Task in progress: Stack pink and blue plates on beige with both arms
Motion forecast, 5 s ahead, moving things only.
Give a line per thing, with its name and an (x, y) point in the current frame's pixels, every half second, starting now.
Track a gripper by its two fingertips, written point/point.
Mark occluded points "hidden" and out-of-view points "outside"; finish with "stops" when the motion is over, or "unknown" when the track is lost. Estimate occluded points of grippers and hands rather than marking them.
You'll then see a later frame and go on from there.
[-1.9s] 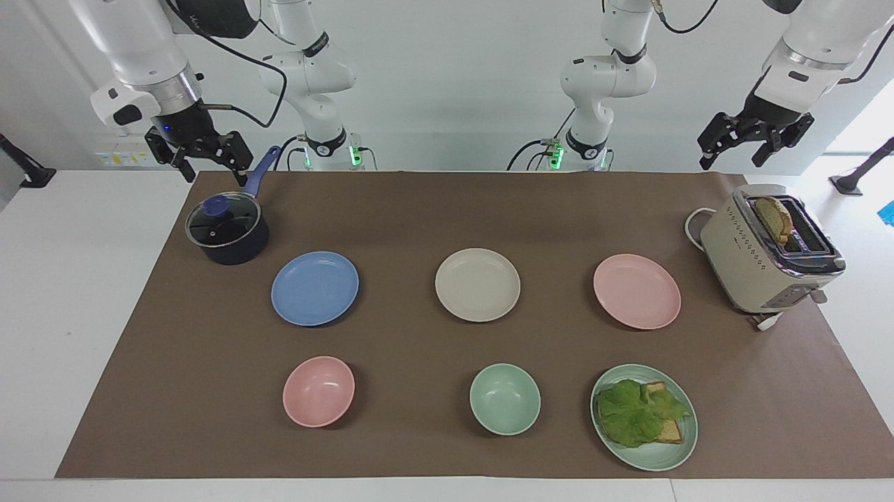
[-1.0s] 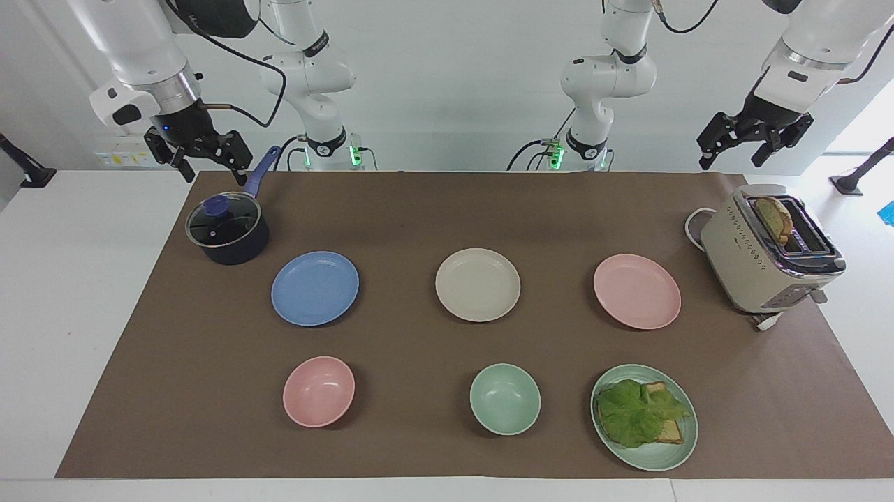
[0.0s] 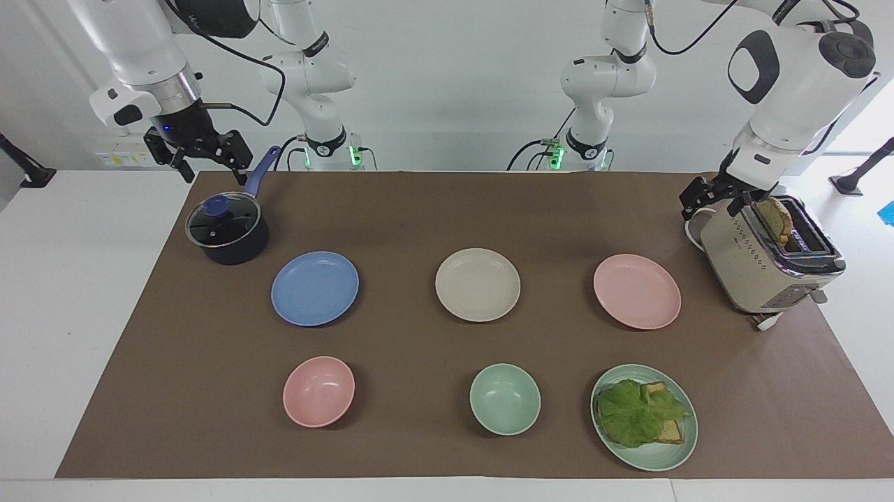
pink plate: (637, 291) (637, 291) (637, 291) (637, 291) (639, 291) (639, 290) (637, 279) (618, 264) (574, 259) (516, 272) (487, 279)
robot's left gripper: (689, 220)/(731, 215) (675, 256)/(713, 251) (670, 281)/(705, 274) (660, 285)/(694, 279) (663, 287)/(682, 284) (672, 284)/(678, 283) (679, 268)/(681, 267) (658, 251)/(660, 250) (595, 250)/(596, 250) (539, 267)/(541, 267) (526, 273)/(528, 273)

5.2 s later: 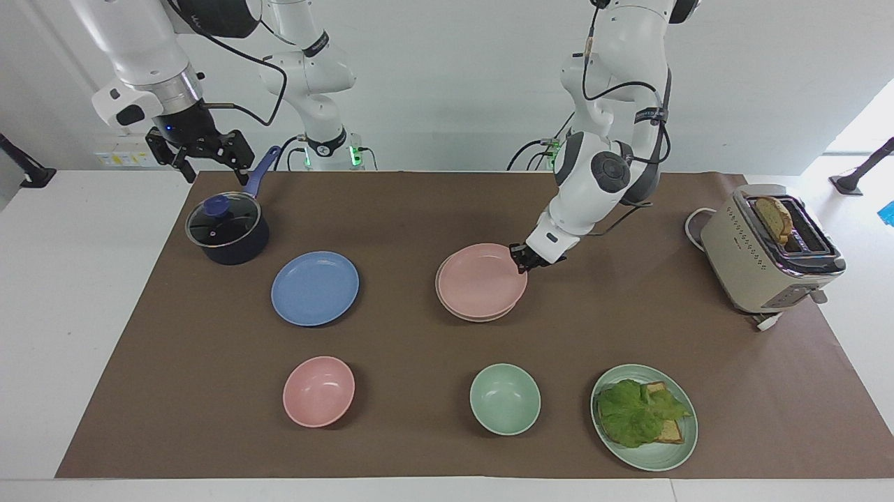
blue plate: (314, 289) (314, 289) (314, 289) (314, 289) (314, 289) (314, 289) (315, 288) (317, 287) (324, 275) (361, 260) (418, 265)
robot's left gripper: (523, 273)/(524, 273) (517, 273)/(527, 273) (508, 271)/(543, 271) (570, 272)/(609, 270) (655, 264)/(699, 261) (688, 236)/(734, 233) (694, 202)/(742, 200) stops
robot's right gripper: (194, 179)/(243, 182) (194, 179)/(243, 182) (193, 179)/(242, 182) (204, 208)/(251, 210) (229, 262)/(272, 260) (253, 283)/(291, 281) (263, 289)/(291, 286) (275, 290)/(278, 290) (271, 269)/(273, 269) (303, 263)/(305, 262) (386, 269)/(388, 269)

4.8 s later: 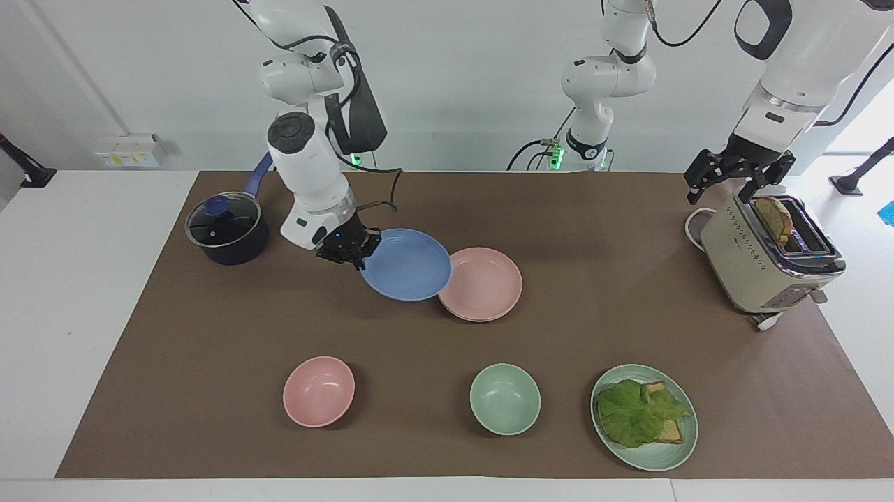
blue plate: (405, 264) (441, 266) (463, 268) (475, 269) (476, 272) (475, 276) stops
robot's right gripper: (359, 267)/(362, 267) (411, 268)/(413, 268) (428, 270)/(430, 269) (432, 273)/(434, 272) (432, 277)/(434, 277) (432, 282)/(434, 282) (437, 282)/(439, 281) (436, 283)/(439, 282) (424, 286)/(448, 278) (372, 293)/(411, 283) (305, 267)/(349, 265)

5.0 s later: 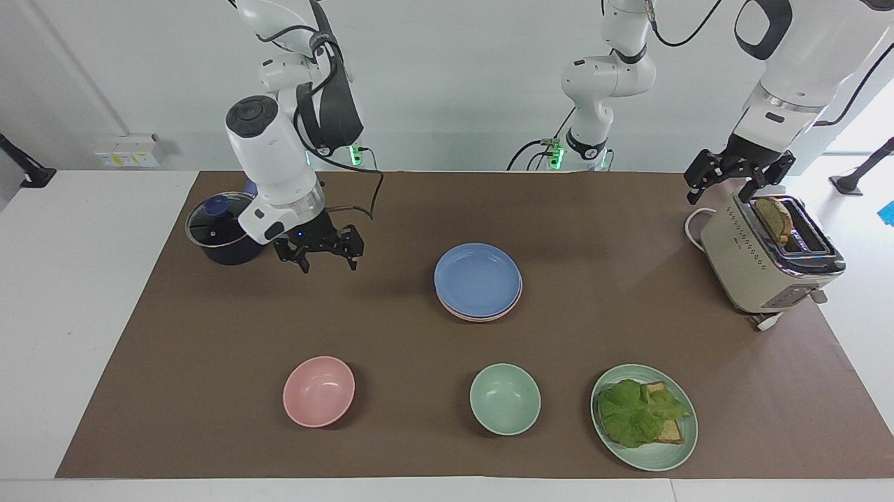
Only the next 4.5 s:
robot's right gripper: (309, 270)/(353, 267) (238, 224)/(282, 229) (193, 212)/(235, 217) (190, 204)/(233, 208) (174, 180)/(222, 181) (180, 172)/(231, 172) (184, 170)/(236, 169) stops

